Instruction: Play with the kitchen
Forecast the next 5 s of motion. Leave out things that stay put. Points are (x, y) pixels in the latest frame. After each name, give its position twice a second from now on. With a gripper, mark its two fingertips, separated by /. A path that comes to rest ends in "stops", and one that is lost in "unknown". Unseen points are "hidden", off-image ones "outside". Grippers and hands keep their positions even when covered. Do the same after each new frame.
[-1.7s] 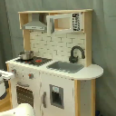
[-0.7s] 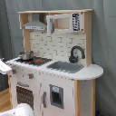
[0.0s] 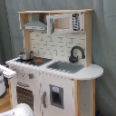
white robot gripper: (6, 66)/(14, 70) (8, 68)/(17, 72) (9, 71)/(18, 74) (13, 75)/(23, 77) (20, 75)/(29, 78) (26, 75)/(34, 77) (27, 74)/(34, 76) (29, 75)/(33, 76) (29, 74)/(33, 77) (29, 74)/(32, 77) (29, 73)/(32, 78)

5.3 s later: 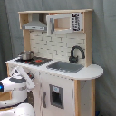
white robot gripper: (29, 73)/(32, 78) (29, 73)/(32, 78) (29, 72)/(32, 79) (28, 71)/(32, 81) (27, 71)/(31, 83) (21, 71)/(26, 82) (21, 71)/(27, 82) (29, 71)/(34, 82) (29, 71)/(34, 81) (29, 72)/(33, 80) (30, 73)/(33, 78)

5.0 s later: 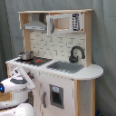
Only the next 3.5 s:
white robot gripper: (30, 73)/(33, 78) (29, 73)/(33, 77) (29, 74)/(33, 77) (29, 74)/(33, 77) (28, 75)/(33, 76) (28, 75)/(33, 76) (27, 75)/(34, 76) (24, 76)/(34, 78)

